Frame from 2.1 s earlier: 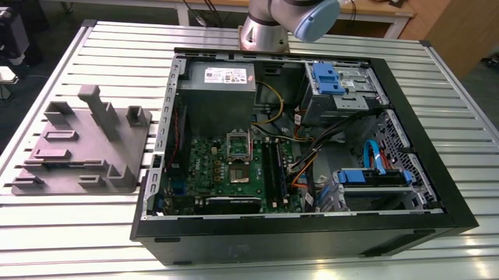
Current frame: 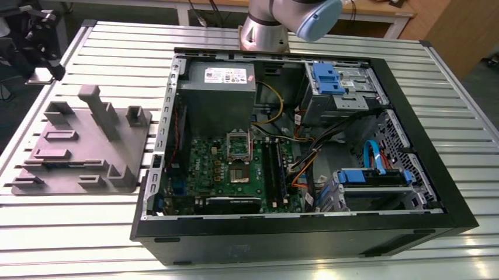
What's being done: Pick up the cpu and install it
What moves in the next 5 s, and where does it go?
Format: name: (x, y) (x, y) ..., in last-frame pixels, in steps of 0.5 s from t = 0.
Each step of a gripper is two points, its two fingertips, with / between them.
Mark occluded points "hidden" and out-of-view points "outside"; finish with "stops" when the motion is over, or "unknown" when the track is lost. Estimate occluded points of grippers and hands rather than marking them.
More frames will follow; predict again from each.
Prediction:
square silver CPU chip: (42, 76) (50, 77) (58, 77) (67, 77) (76, 78) (84, 78) (92, 78) (100, 78) (108, 79) (115, 79) (123, 79)
gripper: (60, 82)/(34, 83) (68, 82)/(43, 83) (76, 83)/(51, 83) (84, 83)/(58, 83) (92, 83)/(67, 83) (100, 83)/(75, 83) (108, 83)/(83, 83) (116, 83)/(91, 83) (124, 83)/(99, 83) (132, 83)/(107, 83) (140, 83)/(115, 83)

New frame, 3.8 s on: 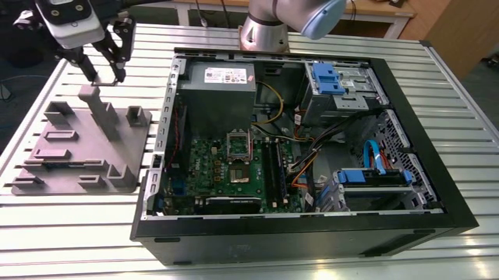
square silver CPU chip: (105, 79) (112, 79) (120, 79) (129, 79) (136, 79) (143, 79) (150, 79) (157, 79) (165, 80) (173, 80) (181, 80)
gripper: (121, 83)/(96, 83) (129, 83)/(104, 83) (137, 83)/(112, 83) (144, 83)/(119, 83) (151, 83)/(127, 83) (158, 83)/(134, 84) (166, 83)/(141, 84) (174, 84)/(149, 84) (181, 84)/(157, 84) (189, 84)/(165, 84) (197, 84)/(173, 84)

